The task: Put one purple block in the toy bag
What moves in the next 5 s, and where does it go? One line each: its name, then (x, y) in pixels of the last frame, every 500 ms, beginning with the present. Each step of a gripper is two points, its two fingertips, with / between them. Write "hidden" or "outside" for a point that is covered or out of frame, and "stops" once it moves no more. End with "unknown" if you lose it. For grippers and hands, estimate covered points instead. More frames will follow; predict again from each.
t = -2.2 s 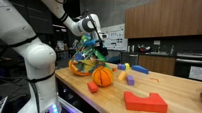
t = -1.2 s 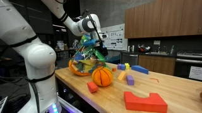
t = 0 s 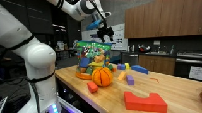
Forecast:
gripper: (112, 42)/(104, 43) (117, 30)/(109, 30) (126, 34)/(118, 33) (129, 36)/(121, 34) (129, 35)/(121, 34) (127, 36)/(118, 35) (126, 51)/(118, 50) (131, 71)/(123, 67) (133, 83)/(124, 78) (135, 82)/(127, 77) (133, 77)/(126, 72)

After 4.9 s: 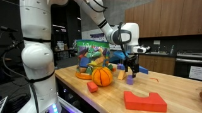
purple rectangular block: (130, 80) (129, 79) (130, 79) (131, 80) (129, 80) (126, 76) (125, 75) (128, 70) (131, 57) (122, 43) (114, 29)
light orange triangular block: (122, 75) (121, 75) (121, 75) (121, 75) (120, 75) (118, 74) stops
gripper: (134, 78)/(127, 73) (133, 77)/(126, 72) (134, 78)/(126, 73) (135, 82)/(126, 78) (134, 84)/(126, 78) (126, 77)/(123, 74) (126, 76)/(124, 73) (129, 75)/(126, 72) (135, 58)/(131, 56) (128, 38)/(124, 38) (118, 27)/(114, 28)

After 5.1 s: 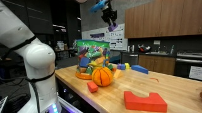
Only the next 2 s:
purple rectangular block: (113, 27) (108, 30) (103, 33) (104, 51) (104, 51)
gripper: (117, 27)/(113, 27) (106, 26)/(102, 27) (104, 28)/(101, 30) (105, 32)/(99, 34) (107, 37)/(100, 40)

